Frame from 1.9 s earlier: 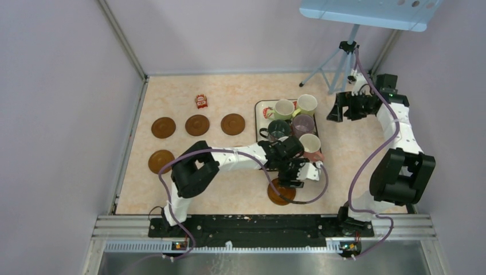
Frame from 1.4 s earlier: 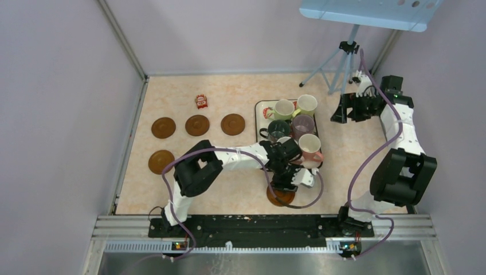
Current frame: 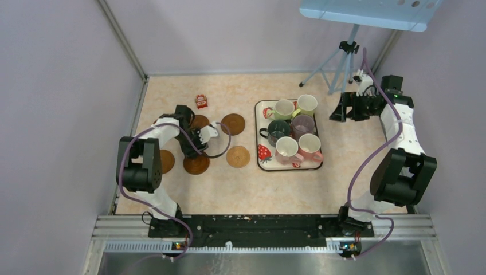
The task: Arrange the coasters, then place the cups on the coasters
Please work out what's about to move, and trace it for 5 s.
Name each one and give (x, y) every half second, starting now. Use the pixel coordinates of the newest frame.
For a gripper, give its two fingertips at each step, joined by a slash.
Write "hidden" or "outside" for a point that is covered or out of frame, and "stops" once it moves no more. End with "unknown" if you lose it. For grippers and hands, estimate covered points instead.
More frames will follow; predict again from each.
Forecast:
dark green mug: (277, 132) (277, 132) (277, 132) (277, 132) (277, 132) (277, 132) (277, 132) (274, 132) (260, 128) (238, 118) (232, 116)
robot's left gripper: (193, 151)/(196, 159) (197, 150)/(200, 158) (197, 146)/(202, 158) (206, 110)/(216, 126) (241, 112)/(245, 129) (260, 125)/(259, 139) (266, 133)/(265, 139) (264, 137)/(264, 139) (246, 123)/(247, 126) (222, 119)/(224, 121) (222, 121)/(224, 123)

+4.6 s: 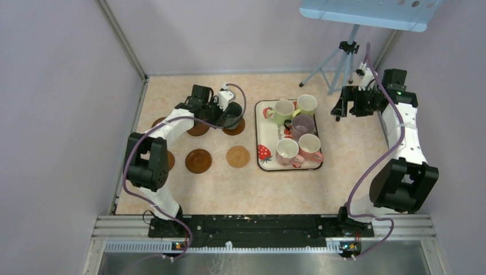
robot's left gripper: (222, 121)/(223, 123) (222, 123)/(224, 125) (223, 125)/(225, 126) (220, 125)/(227, 130) (222, 126)/(227, 130) (223, 126)/(228, 129) (224, 126)/(231, 130) (218, 119)/(231, 131) (249, 102)/(255, 115) (261, 110)/(265, 122) (271, 116)/(273, 124)

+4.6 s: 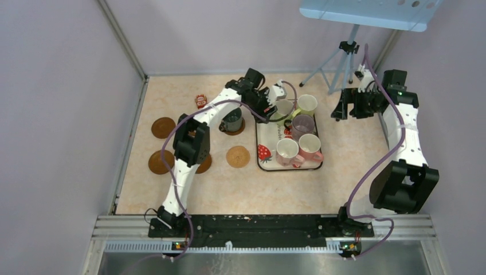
pale green mug: (283, 112) (283, 111) (279, 103) (264, 87) (213, 80) (186, 104) (191, 116) stops
robot's left gripper: (264, 111)/(268, 123) (272, 116)/(274, 121) (273, 116)/(274, 117) (261, 92)/(262, 93) (206, 87)/(208, 88) (182, 119)/(184, 120) (186, 125)/(188, 126) (187, 126)/(189, 127) (186, 125)/(191, 128) (181, 122)/(194, 128) (181, 80)/(198, 91)
robot's right gripper: (332, 115)/(349, 113) (332, 115)/(350, 114) (332, 115)/(349, 113) (330, 112)/(347, 110) (320, 108)/(335, 105) (315, 99)/(330, 97) stops

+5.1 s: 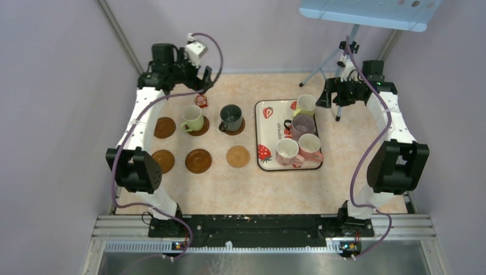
yellow-green mug: (306, 106) (306, 106) (306, 106) (306, 106) (305, 106) (301, 106) (283, 112) (282, 113) (282, 113) (282, 111) (261, 80)
robot's left gripper: (198, 72)/(214, 85) (267, 88)/(276, 101) (291, 106)/(299, 118) (291, 106)/(297, 113) (292, 110)/(295, 114) (289, 111)/(290, 113) (272, 116)/(273, 118) (270, 116)/(272, 119) (270, 117)/(273, 122) (272, 117)/(273, 119) (257, 91)/(259, 93)
robot's right gripper: (316, 104)/(332, 101) (324, 104)/(341, 103) (328, 110)/(345, 109) (329, 112)/(346, 110) (328, 113)/(346, 111) stops

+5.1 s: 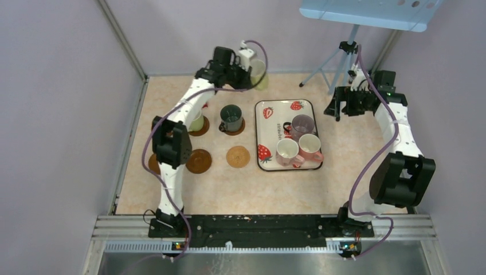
yellow-green mug: (257, 74) (178, 76) (153, 105) (158, 114) (160, 117) stops
robot's left gripper: (250, 85)/(252, 86) (174, 83)/(176, 83) (151, 117)/(153, 118) (153, 124)/(156, 124) (154, 125)/(156, 126) (153, 125)/(155, 127) (152, 126)/(155, 127) (152, 126)/(154, 127) (151, 129)/(154, 130) (151, 130)/(154, 131) (143, 127)/(158, 134)
robot's right gripper: (325, 112)/(341, 110) (315, 107)/(331, 105) stops

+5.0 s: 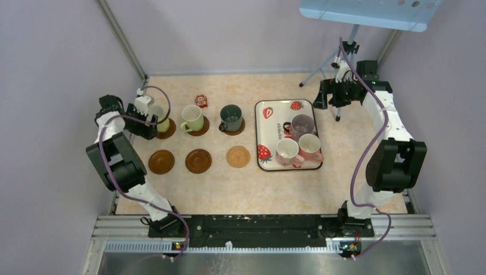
purple mug: (302, 126) (302, 126) (302, 126) (302, 126) (302, 126) (302, 127) (293, 127) (286, 126) (287, 123) (288, 111) (249, 93)
robot's left gripper: (143, 127)/(158, 134) (117, 88)/(139, 94) (206, 79)/(220, 94) (266, 107)/(270, 124) (283, 117)/(284, 132) (288, 126)/(288, 130) (275, 127)/(275, 130) (273, 123)/(274, 130) (274, 128)/(275, 132) (275, 123)/(276, 125) (256, 101)/(258, 103)
robot's right gripper: (312, 106)/(328, 103) (312, 106)/(327, 103) (314, 106)/(329, 102) (325, 105)/(342, 104) stops

